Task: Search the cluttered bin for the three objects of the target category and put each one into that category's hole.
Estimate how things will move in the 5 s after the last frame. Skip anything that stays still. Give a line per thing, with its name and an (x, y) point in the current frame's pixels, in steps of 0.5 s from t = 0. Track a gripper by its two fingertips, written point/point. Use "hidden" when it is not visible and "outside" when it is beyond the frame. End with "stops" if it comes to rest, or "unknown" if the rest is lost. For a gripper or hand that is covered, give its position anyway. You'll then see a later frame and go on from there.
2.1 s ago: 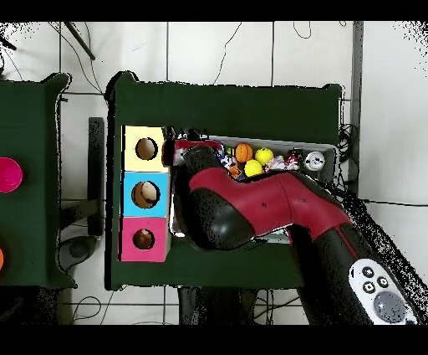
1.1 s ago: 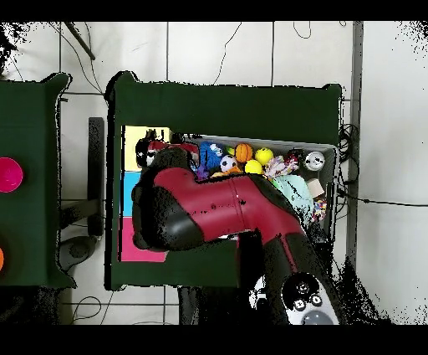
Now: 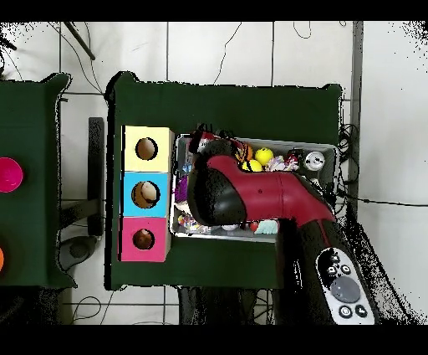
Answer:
gripper: (212, 125)/(228, 129) (219, 133)/(233, 138) (221, 137)/(235, 142) (222, 140)/(236, 145) (222, 142)/(236, 147) (220, 144)/(233, 149) (217, 148)/(230, 153) (216, 151)/(228, 155) (218, 153)/(229, 158) (223, 151)/(235, 157) (227, 139)/(239, 144)

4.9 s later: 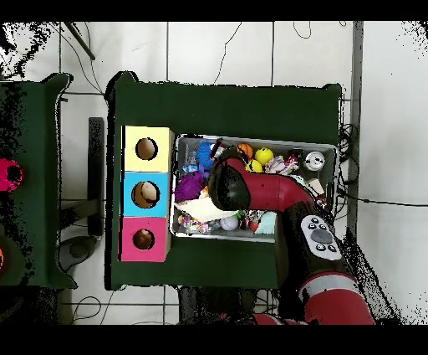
gripper: (227, 141)/(238, 147) (229, 135)/(241, 141) (226, 137)/(238, 143) (208, 144)/(220, 150) (196, 158)/(208, 164) (191, 172)/(203, 179) (177, 188)/(189, 196) (187, 190)/(198, 198) (211, 193)/(222, 203) (222, 187)/(233, 197) (245, 173)/(255, 184)

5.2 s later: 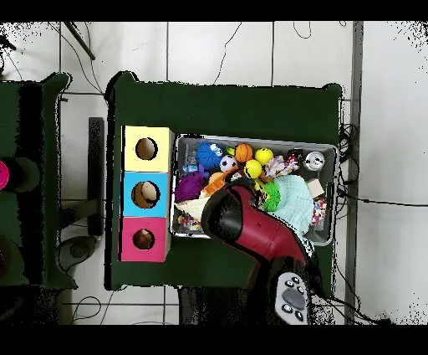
shiny metal can: hidden hidden (253, 213) (253, 213) (253, 213) (252, 213) (250, 212) (246, 213) (243, 212) (236, 216) (239, 216)
gripper: (250, 171)/(259, 181) (251, 171)/(259, 181) (240, 170)/(249, 179) (228, 169)/(238, 178) (239, 183)/(249, 192) (257, 206)/(266, 215) (241, 211)/(251, 219) (239, 213)/(249, 220) (238, 211)/(248, 218) (228, 211)/(239, 218) (230, 213)/(241, 220)

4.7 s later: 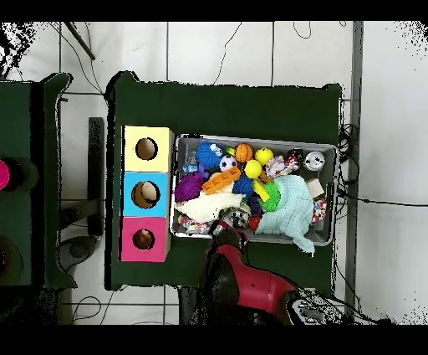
cream cloth: (210, 206) (211, 206) (212, 206) (212, 206) (212, 206) (211, 206) (211, 206) (211, 203) (215, 193) (227, 182) (251, 182)
shiny metal can: (237, 216) (241, 216) (244, 215) (251, 214) stops
gripper: (227, 213)/(238, 219) (232, 213)/(243, 220) (235, 213)/(247, 220) (242, 210)/(252, 217) (232, 202)/(242, 209) (216, 201)/(226, 208) (210, 207)/(219, 212) (211, 208)/(211, 208) (217, 190)/(217, 190) (231, 180)/(231, 180) (257, 180)/(257, 180)

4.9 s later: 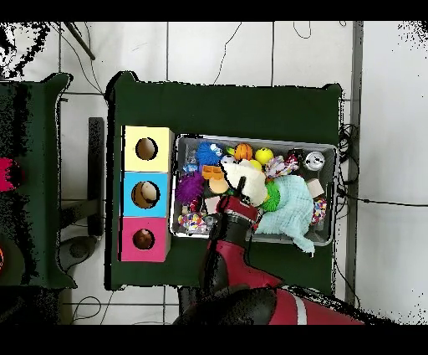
cream cloth: (245, 182) (274, 186) (281, 188) (279, 190) (277, 191) (277, 194) (275, 194) (265, 197) (252, 203) stops
gripper: (253, 180)/(253, 180) (285, 183)/(285, 183) (286, 190)/(286, 190) (284, 190)/(284, 190) (280, 191)/(280, 191) (275, 188)/(285, 196) (278, 187)/(289, 196) (257, 187)/(268, 195) (235, 209)/(245, 214) (235, 201)/(244, 207) (231, 199)/(241, 204)

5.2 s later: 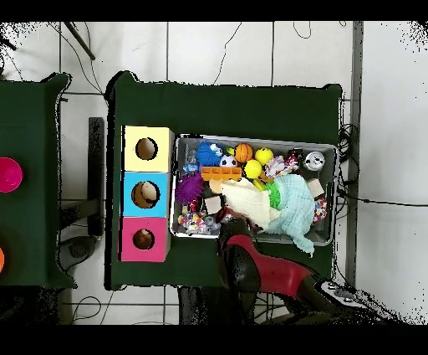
bag of colourful beads: (193, 223) (193, 223) (191, 222) (190, 220) (188, 219) (187, 217) stops
gripper: (229, 198)/(239, 204) (219, 203)/(229, 208) (200, 209)/(209, 214) (182, 215)/(190, 221) (172, 217)/(178, 222) (173, 215)/(181, 219) (181, 215)/(181, 215) (197, 205)/(197, 205) (223, 188)/(223, 188) (225, 196)/(225, 196) (232, 190)/(232, 190)

